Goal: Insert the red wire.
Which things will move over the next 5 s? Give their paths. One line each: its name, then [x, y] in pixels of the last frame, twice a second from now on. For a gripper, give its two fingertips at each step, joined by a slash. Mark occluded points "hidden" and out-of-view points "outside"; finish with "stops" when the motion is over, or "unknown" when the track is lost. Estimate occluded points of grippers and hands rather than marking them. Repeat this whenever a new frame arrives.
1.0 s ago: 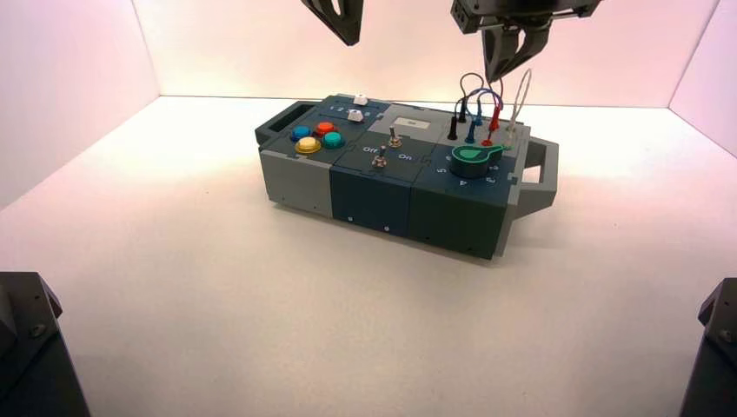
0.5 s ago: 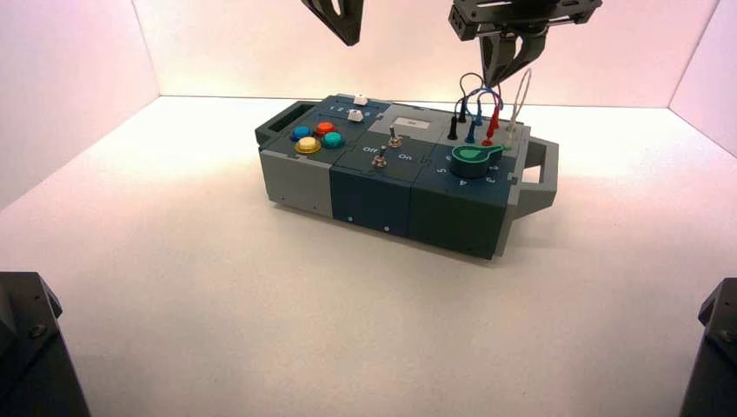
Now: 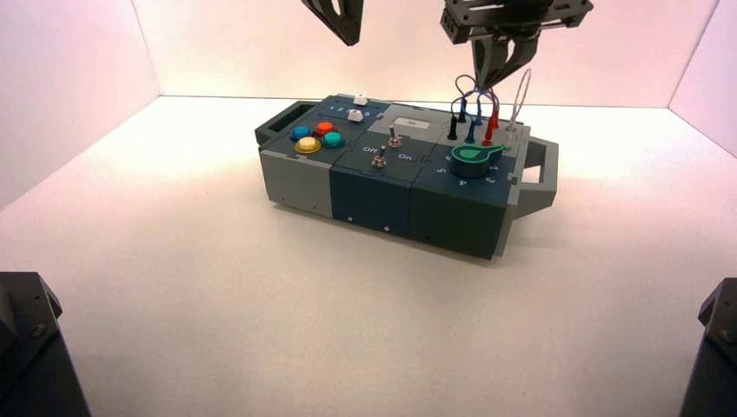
red wire: [493, 120] [493, 122] [492, 122] [492, 121] [493, 121] [493, 124] [492, 128] [491, 132] stops
right gripper: [478, 91]/[484, 91] [474, 98]/[480, 98] [473, 98]/[483, 98] [475, 96]/[489, 94] [478, 97]/[494, 94] [486, 110]/[501, 107] [492, 117]/[498, 115] [493, 125]/[497, 124] stops

